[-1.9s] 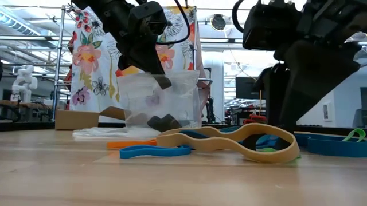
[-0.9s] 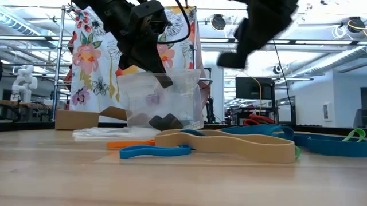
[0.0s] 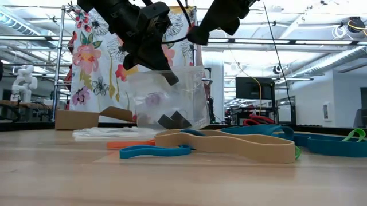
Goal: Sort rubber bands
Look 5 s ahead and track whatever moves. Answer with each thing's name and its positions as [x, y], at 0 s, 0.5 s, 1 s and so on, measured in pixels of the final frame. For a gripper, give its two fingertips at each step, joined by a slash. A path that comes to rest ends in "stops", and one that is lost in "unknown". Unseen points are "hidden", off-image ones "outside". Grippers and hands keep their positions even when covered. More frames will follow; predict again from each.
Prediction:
clear zip bag with black bands: [169, 99] [169, 99] [169, 99] [169, 99] [172, 97] [176, 95] [175, 93] [175, 93] [169, 95] [172, 97] [181, 94]
black rubber band: [198, 35] [197, 35] [197, 35] [197, 35] [192, 45] [185, 61] [184, 70] [183, 74] [182, 82] [180, 88] [190, 105]
robot's left gripper: [170, 75]/[170, 75] [170, 75]/[170, 75] [170, 75]/[170, 75] [170, 75]/[170, 75] [174, 71]/[174, 71] [179, 67]/[179, 67] [184, 62]/[184, 62] [184, 64]/[184, 64] [179, 69]/[179, 69] [174, 74]/[174, 74] [180, 66]/[180, 66]
robot's right gripper: [197, 34]/[197, 34] [197, 34]/[197, 34] [197, 34]/[197, 34] [197, 34]/[197, 34] [178, 17]/[178, 17] [179, 65]/[179, 65] [183, 74]/[183, 74] [189, 77]/[189, 77] [182, 71]/[184, 77] [186, 55]/[186, 60] [192, 70]/[190, 71]

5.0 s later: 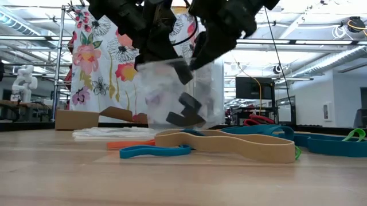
clear zip bag with black bands: [181, 94] [183, 89] [187, 90] [189, 90] [187, 90] [183, 88] [177, 84] [170, 82] [164, 82] stops
black rubber band: [190, 105] [182, 93] [190, 97] [194, 100] [190, 99] [184, 95] [177, 90] [170, 88] [164, 88] stops
robot's left gripper: [180, 66]/[180, 66] [182, 66]/[182, 66] [185, 63]/[185, 62] [184, 64]/[186, 57] [170, 33]/[172, 27] [141, 59]/[143, 52] [141, 63]/[142, 56] [142, 57]/[142, 55] [142, 57]/[142, 57] [141, 56]/[141, 56] [145, 53]/[145, 53]
robot's right gripper: [192, 70]/[190, 71] [187, 56]/[187, 56] [198, 58]/[198, 58] [197, 57]/[197, 57] [195, 60]/[195, 60] [189, 57]/[189, 57] [180, 48]/[180, 48] [176, 44]/[176, 44] [178, 45]/[178, 46] [158, 20]/[159, 25] [144, 26]/[145, 31]

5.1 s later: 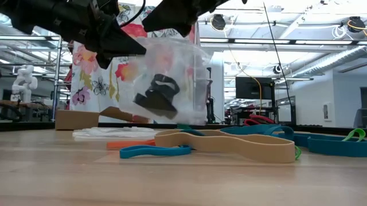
clear zip bag with black bands: [164, 80] [168, 75] [171, 73] [171, 73] [171, 74] [163, 81] [152, 86] [145, 80] [144, 77] [147, 78] [150, 79]
black rubber band: [165, 86] [169, 80] [171, 78] [171, 78] [172, 79] [161, 86] [149, 92] [149, 91] [155, 90] [160, 90] [165, 90]
robot's left gripper: [146, 52]/[146, 52] [148, 47]/[148, 47] [149, 46]/[149, 46] [150, 45]/[150, 45] [149, 46]/[149, 46] [148, 49]/[148, 49] [147, 54]/[147, 54] [144, 41]/[144, 41] [140, 39]/[140, 39] [134, 54]/[134, 54] [137, 44]/[137, 44]
robot's right gripper: [144, 26]/[145, 31] [145, 30]/[147, 34] [145, 32]/[146, 36] [144, 34]/[145, 36] [142, 35]/[142, 36] [147, 44]/[148, 44] [158, 56]/[158, 57] [181, 75]/[181, 76] [185, 76]/[185, 77] [163, 61]/[165, 65] [157, 58]/[158, 59]

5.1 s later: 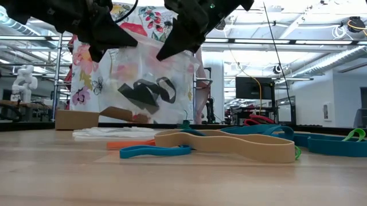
clear zip bag with black bands: [151, 79] [185, 86] [239, 88] [222, 93] [227, 119] [225, 121] [223, 124] [221, 126] stops
black rubber band: [166, 90] [195, 98] [246, 93] [231, 100] [229, 123] hidden hidden hidden hidden hidden hidden
empty clear zip bag: [126, 132] [126, 132] [126, 132] [126, 132] [126, 132] [126, 132] [126, 132] [126, 132] [126, 132] [126, 132] [134, 124]
robot's left gripper: [137, 44]/[137, 44] [136, 53]/[137, 46] [136, 61]/[138, 56] [137, 67]/[141, 63] [138, 67]/[141, 63] [138, 67]/[141, 63] [137, 80]/[141, 77] stops
robot's right gripper: [158, 59]/[158, 59] [185, 74]/[185, 74] [234, 70]/[234, 70] [219, 78]/[219, 78] [227, 117]/[227, 117] [223, 106]/[227, 107] [207, 83]/[209, 87] [167, 101]/[169, 102] [161, 133]/[162, 133] [166, 133]/[166, 133] [175, 109]/[175, 109]

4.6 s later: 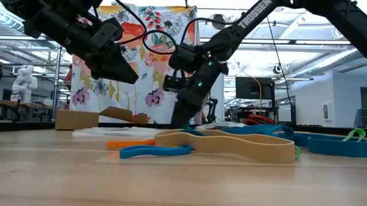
empty clear zip bag: [126, 132] [134, 122] [135, 113] [129, 108] [129, 104] [131, 107] [133, 116] [136, 126] [136, 130] [135, 132] [144, 121]
robot's left gripper: [135, 82]/[138, 78] [135, 82]/[138, 79] [139, 77]/[141, 73] stops
robot's right gripper: [172, 130]/[172, 130] [176, 107]/[176, 107] [172, 91]/[172, 91] [164, 74]/[164, 74] [160, 69]/[160, 69] [157, 67]/[157, 67] [170, 89]/[170, 89] [180, 119]/[180, 119] [178, 119]/[178, 121] [176, 153]/[177, 151] [176, 108]/[176, 108]

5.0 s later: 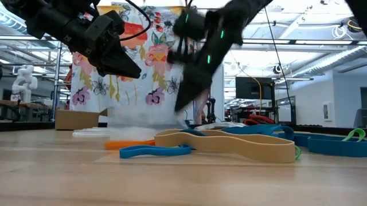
empty clear zip bag: [144, 121] [147, 106] [158, 106] [156, 106] [150, 106] [142, 107] [138, 110] [136, 111] [139, 109] [138, 109] [132, 107]
robot's left gripper: [140, 76]/[141, 72] [148, 73]/[150, 68] [155, 78]/[158, 72] [154, 88]/[156, 80] [151, 87]/[152, 84] [139, 103]/[139, 103] [136, 104]/[136, 104] [140, 100]/[140, 100] [145, 96]/[145, 95] [150, 88]/[150, 83] [156, 79]/[156, 76]
robot's right gripper: [176, 108]/[176, 108] [174, 82]/[174, 82] [181, 79]/[181, 79] [176, 76]/[176, 76] [171, 72]/[171, 72] [162, 79]/[163, 79] [156, 81]/[156, 81] [156, 84]/[156, 85] [156, 85]/[156, 85] [164, 94]/[164, 94] [158, 88]/[158, 88]

